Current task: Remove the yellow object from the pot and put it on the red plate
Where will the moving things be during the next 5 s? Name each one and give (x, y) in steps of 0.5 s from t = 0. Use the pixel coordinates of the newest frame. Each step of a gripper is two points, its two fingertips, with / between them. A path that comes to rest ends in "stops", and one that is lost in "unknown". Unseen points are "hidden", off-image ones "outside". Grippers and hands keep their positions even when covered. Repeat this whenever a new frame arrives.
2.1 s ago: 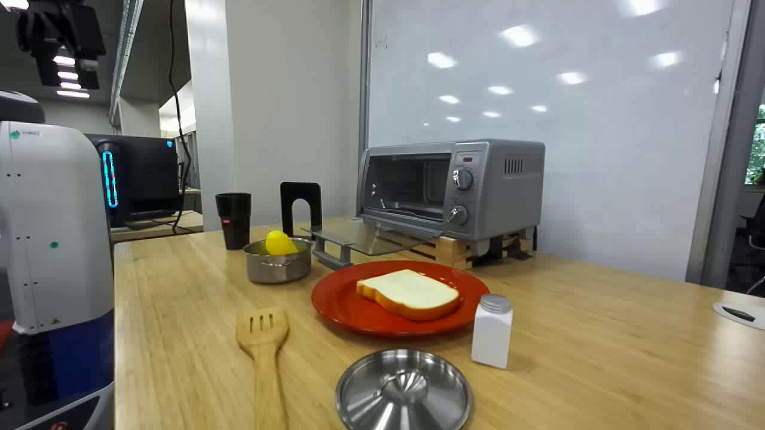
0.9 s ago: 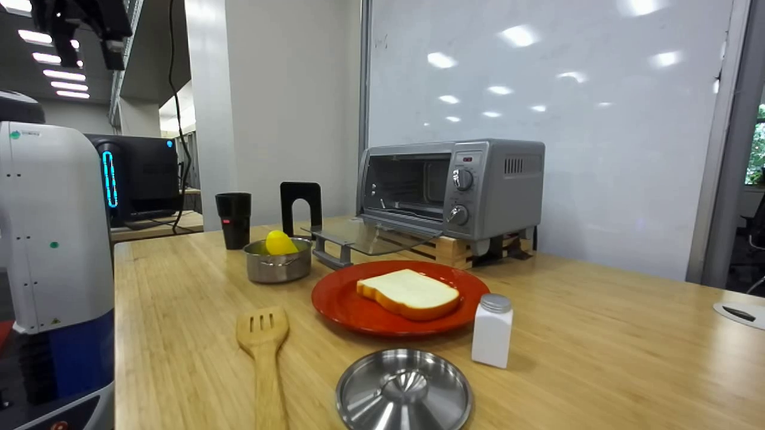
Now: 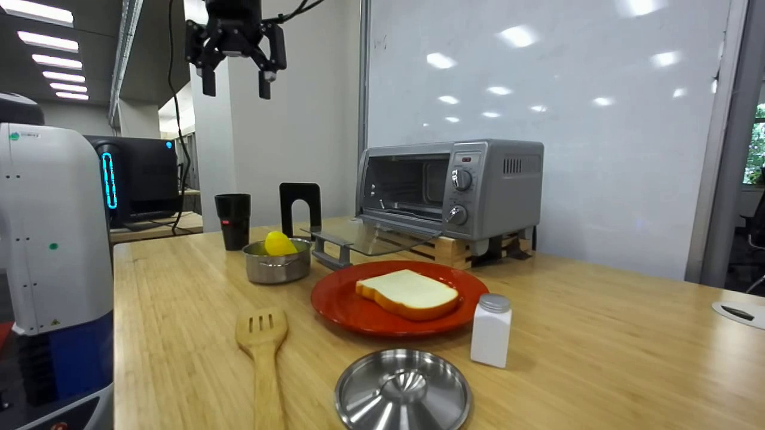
gripper: (261, 96)/(211, 93) (291, 138)/(240, 138) (297, 151)/(247, 152) (306, 158)/(256, 158) (321, 198)/(272, 196) (309, 213)/(260, 210) (307, 223)/(258, 220) (306, 234)/(257, 231) (303, 241)/(253, 238) (294, 249)/(250, 246) (283, 252)/(259, 251)

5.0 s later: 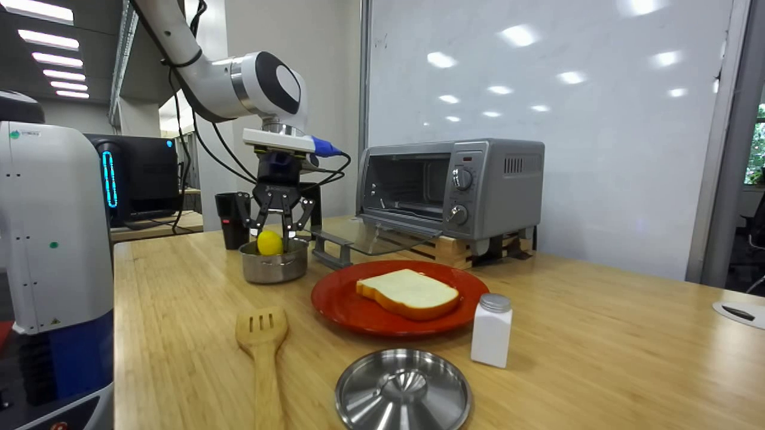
yellow oblong toy food: (273, 250) (258, 212) (260, 181) (284, 168) (307, 176) (331, 194) (346, 213) (361, 240) (363, 250) (360, 253) (357, 259)
gripper: (283, 252)/(259, 251) (271, 217)/(249, 216) (251, 167)/(226, 167) (293, 158)/(266, 159) (323, 185)/(295, 182) (348, 207)/(320, 204) (347, 209)/(319, 207) (359, 243)/(331, 243) (394, 270)/(369, 276) (383, 268)/(359, 274) (366, 253)/(343, 261)

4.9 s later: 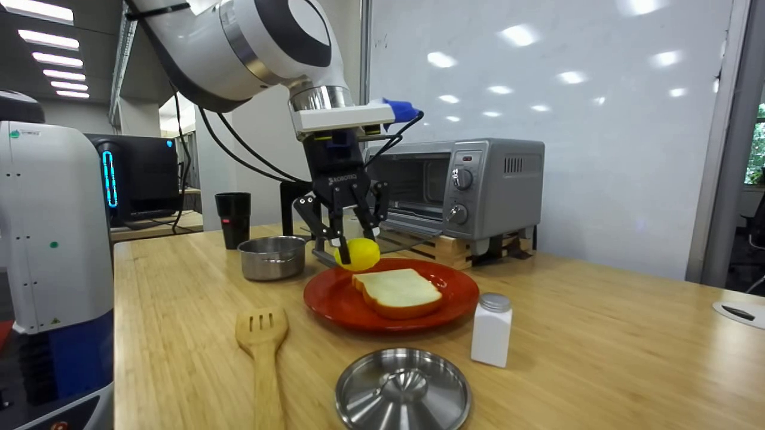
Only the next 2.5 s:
yellow oblong toy food: (357, 254) (357, 270) (356, 285) (355, 295) stops
gripper: (371, 256)/(348, 263) (354, 262)/(329, 269) (360, 266)/(317, 279) (368, 240)/(305, 258) (299, 160)/(237, 163) (277, 91)/(226, 93)

